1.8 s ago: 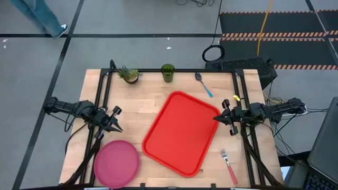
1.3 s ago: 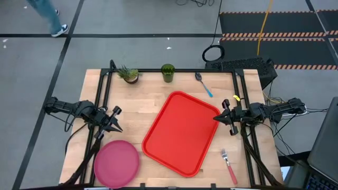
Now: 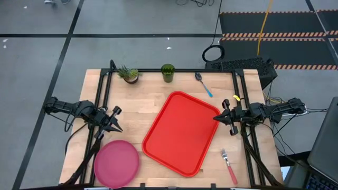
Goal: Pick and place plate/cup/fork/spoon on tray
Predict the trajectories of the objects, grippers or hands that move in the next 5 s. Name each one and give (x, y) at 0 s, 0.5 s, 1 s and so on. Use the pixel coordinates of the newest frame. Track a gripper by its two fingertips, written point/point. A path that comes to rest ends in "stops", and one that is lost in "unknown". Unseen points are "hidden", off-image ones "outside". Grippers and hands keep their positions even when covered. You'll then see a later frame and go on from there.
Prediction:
robot's left gripper: (122, 131)/(122, 132) (119, 128)/(119, 129) (118, 127)/(117, 128) (124, 117)/(124, 118) (132, 105)/(133, 106) (138, 99)/(140, 105) (142, 111)/(143, 118) (144, 117)/(144, 123) (153, 124)/(153, 131) (155, 128)/(156, 134) (151, 127)/(152, 134)
robot's right gripper: (213, 119)/(213, 119) (213, 119)/(213, 119) (216, 117)/(216, 117) (219, 114)/(219, 113) (210, 101)/(212, 94) (201, 99)/(204, 93) (207, 107)/(211, 101) (211, 110)/(214, 104) stops

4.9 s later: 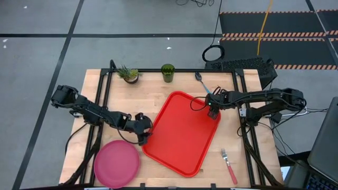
red tray: (181, 134) (180, 131) (176, 130) (174, 126) (173, 125) (173, 126) (175, 126) stops
robot's left gripper: (151, 128)/(152, 134) (147, 122)/(148, 128) (145, 115)/(147, 121) (144, 107)/(146, 112) (143, 101)/(146, 107) (146, 102)/(148, 108) (145, 107)/(147, 112) (138, 117)/(140, 122) (137, 123)/(140, 128) (137, 125)/(141, 129) (151, 125)/(153, 130)
robot's right gripper: (212, 107)/(215, 101) (212, 111)/(216, 106) (212, 119)/(215, 114) (213, 124)/(217, 119) (212, 131)/(216, 125) (210, 136)/(214, 131) (214, 127)/(218, 121) (214, 122)/(218, 116) (208, 110)/(212, 104) (207, 105)/(212, 100) (205, 105)/(210, 100)

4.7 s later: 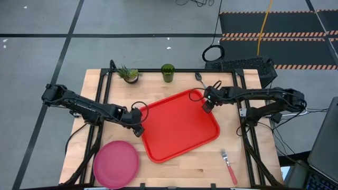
robot's left gripper: (139, 125)/(143, 129) (156, 127)/(157, 132) (147, 129)/(151, 131) (148, 132)/(153, 133) (143, 134)/(149, 134) (142, 137)/(148, 136) (142, 136)/(148, 135) (142, 134)/(148, 134) (140, 132)/(146, 132) (143, 129)/(149, 131) (139, 122)/(144, 124)
robot's right gripper: (206, 103)/(211, 98) (205, 106)/(209, 100) (208, 107)/(213, 102) (209, 108)/(213, 102) (209, 107)/(213, 101) (208, 107)/(211, 100) (210, 106)/(213, 99) (208, 104)/(212, 98) (207, 106)/(211, 100) (210, 110)/(215, 105) (210, 111)/(213, 109)

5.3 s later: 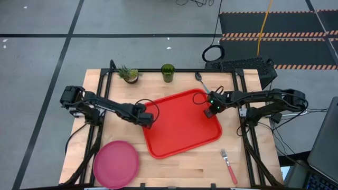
red tray: (181, 123) (179, 128) (179, 130) (179, 123) (180, 125) (180, 127) stops
robot's left gripper: (141, 118)/(143, 119) (147, 112)/(147, 112) (150, 108)/(150, 108) stops
robot's right gripper: (211, 111)/(212, 110) (210, 117)/(211, 116) (211, 117)/(212, 117) (213, 119)/(214, 119) (214, 122)/(215, 122) (214, 124)/(215, 123) (214, 124)/(215, 124) (214, 123)/(216, 123) (211, 124)/(215, 123) (208, 124)/(212, 124) (208, 126)/(212, 126)

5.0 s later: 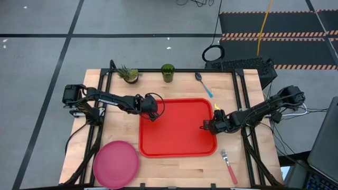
robot's left gripper: (151, 106)/(152, 107) (151, 106)/(152, 107) (155, 107)/(155, 108) (157, 107)/(157, 108) (157, 106)/(157, 107) (157, 122)/(158, 128) (163, 130)/(159, 138) (135, 134)/(133, 139) (125, 139)/(124, 144) (125, 138)/(122, 144) (121, 139)/(120, 142)
robot's right gripper: (208, 126)/(212, 126) (208, 127)/(212, 128) (207, 124)/(211, 124) (210, 120)/(214, 120) (203, 115)/(206, 112) (201, 103)/(204, 99) (199, 111)/(201, 107) (198, 114)/(199, 109) (199, 112)/(200, 107) stops

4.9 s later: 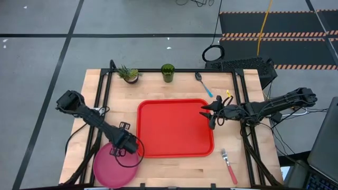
pink plate: (117, 164) (116, 165) (116, 163) (117, 160) (138, 147) (159, 133) (167, 129) (166, 128) (169, 128) (176, 127) (176, 127)
robot's left gripper: (122, 137)/(120, 142) (119, 142)/(119, 143) (117, 141)/(117, 141) (115, 137)/(115, 137) (127, 126)/(127, 126) (143, 123)/(143, 123) (145, 125)/(146, 125) (146, 126)/(146, 126) (148, 125)/(149, 125) (148, 126)/(150, 126) (153, 122)/(155, 123)

